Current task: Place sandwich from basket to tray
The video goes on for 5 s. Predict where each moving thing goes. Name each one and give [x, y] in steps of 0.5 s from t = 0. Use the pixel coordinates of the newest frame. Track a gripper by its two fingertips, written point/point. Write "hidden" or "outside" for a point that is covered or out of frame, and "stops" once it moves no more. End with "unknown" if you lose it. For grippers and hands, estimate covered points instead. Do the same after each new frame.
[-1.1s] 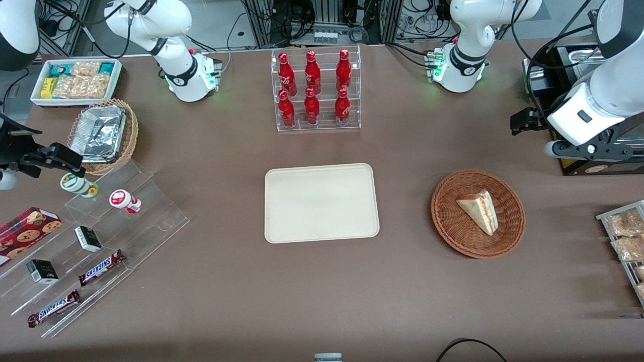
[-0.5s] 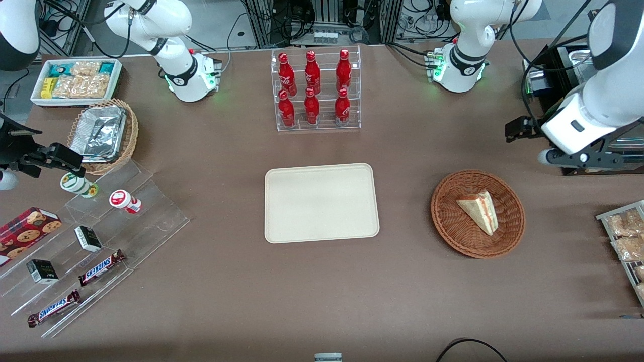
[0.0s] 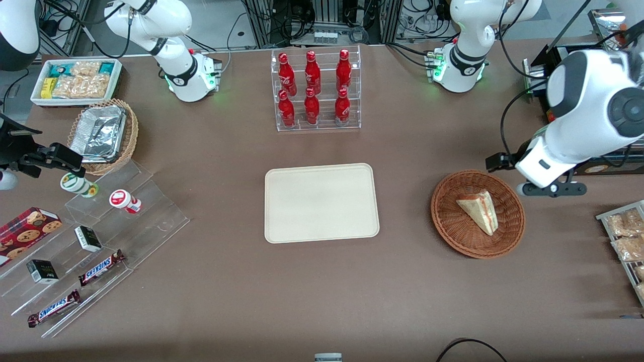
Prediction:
triangular sandwich: [480, 210] [480, 210] [480, 210] [480, 210] [479, 210] [465, 208] [452, 205] [438, 203] [389, 204] [353, 204] [338, 204]
gripper: [491, 169]/[526, 168] [482, 191]/[512, 185] [480, 209]/[502, 191] [477, 211]/[497, 192] [470, 212]/[489, 194] [476, 208]/[486, 198] [482, 200]/[485, 197] [438, 193]/[442, 191] [388, 191]/[393, 190] [349, 185]/[353, 185] [328, 180]/[333, 180]

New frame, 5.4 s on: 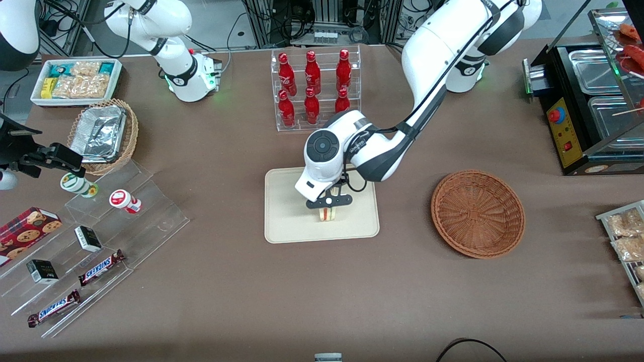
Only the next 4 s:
gripper: [325, 188]/[329, 188] [324, 192]/[328, 192] [320, 194]/[329, 193] [312, 197]/[339, 192] [324, 190]/[355, 187] [370, 192]/[404, 187] [428, 187]/[463, 184] [458, 171]/[494, 169] [488, 145]/[526, 144]

